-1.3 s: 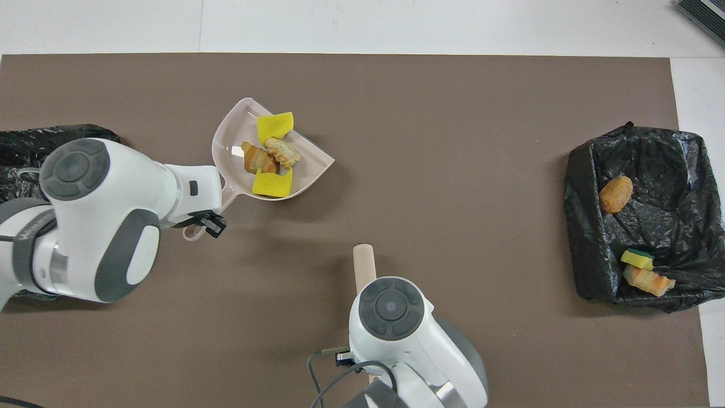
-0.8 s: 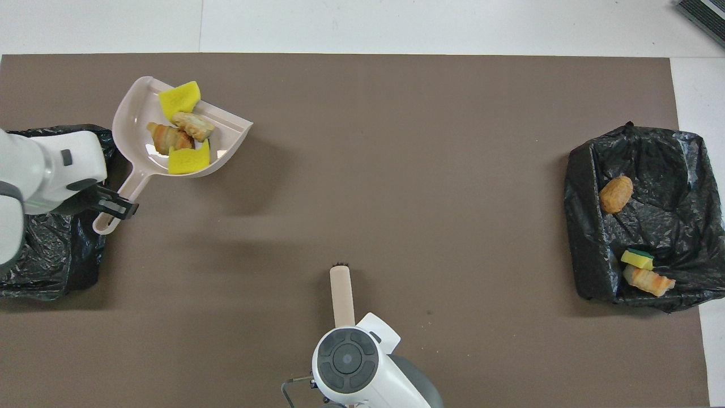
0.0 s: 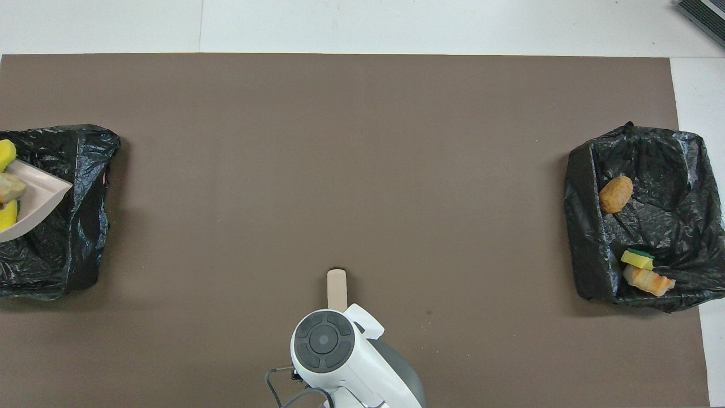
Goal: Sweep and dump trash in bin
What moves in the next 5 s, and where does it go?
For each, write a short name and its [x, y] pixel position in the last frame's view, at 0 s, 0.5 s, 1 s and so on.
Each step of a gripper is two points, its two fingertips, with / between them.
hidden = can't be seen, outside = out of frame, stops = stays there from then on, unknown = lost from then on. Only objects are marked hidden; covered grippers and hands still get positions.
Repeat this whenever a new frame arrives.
beige dustpan: [6, 202] [4, 223] [2, 244] [2, 249] hidden hidden [5, 147] [77, 122] [182, 111] [276, 117] [341, 132]
yellow sponge piece: [2, 154] [10, 176] [18, 191] [18, 185] [18, 184] [18, 184] [18, 184] [18, 184] hidden hidden [18, 184]
yellow sponge piece: [2, 215] hidden hidden [2, 244] [7, 231] [19, 215] stops
orange striped pastry: hidden hidden [15, 211] [38, 211] [40, 211] [41, 211] [41, 211] [41, 211] hidden hidden [41, 211]
pale pastry: [6, 187] hidden hidden [6, 214] [8, 210] hidden hidden hidden hidden hidden hidden
robot's left gripper: outside outside outside outside outside outside outside [19, 177]/outside [195, 176]/[177, 171] [299, 182]/[283, 179] [337, 193]/[322, 192]
robot's right gripper: [359, 372]/[319, 375] [392, 328]/[343, 334] [472, 261]/[419, 273] [552, 198]/[499, 216] [643, 160]/[580, 174] [709, 164]/[644, 168] [692, 189]/[630, 187] stops

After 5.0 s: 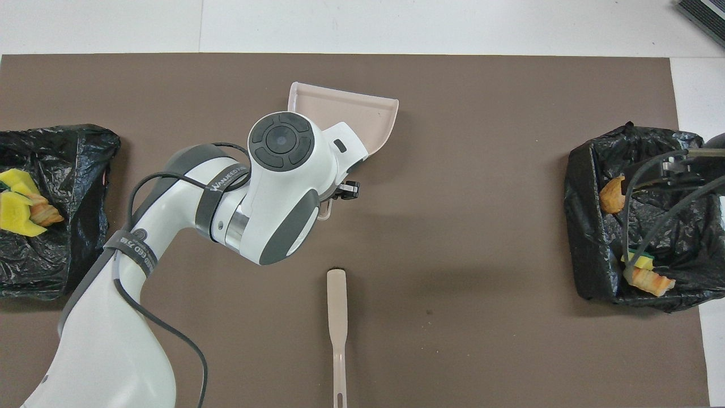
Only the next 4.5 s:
robot's left gripper: [336, 193]/[321, 191] [346, 199]/[332, 198] [337, 187]/[299, 186] [243, 168]/[192, 174] [146, 170]/[89, 172] [69, 188]/[2, 190] [51, 200]/outside [51, 208]/outside stops

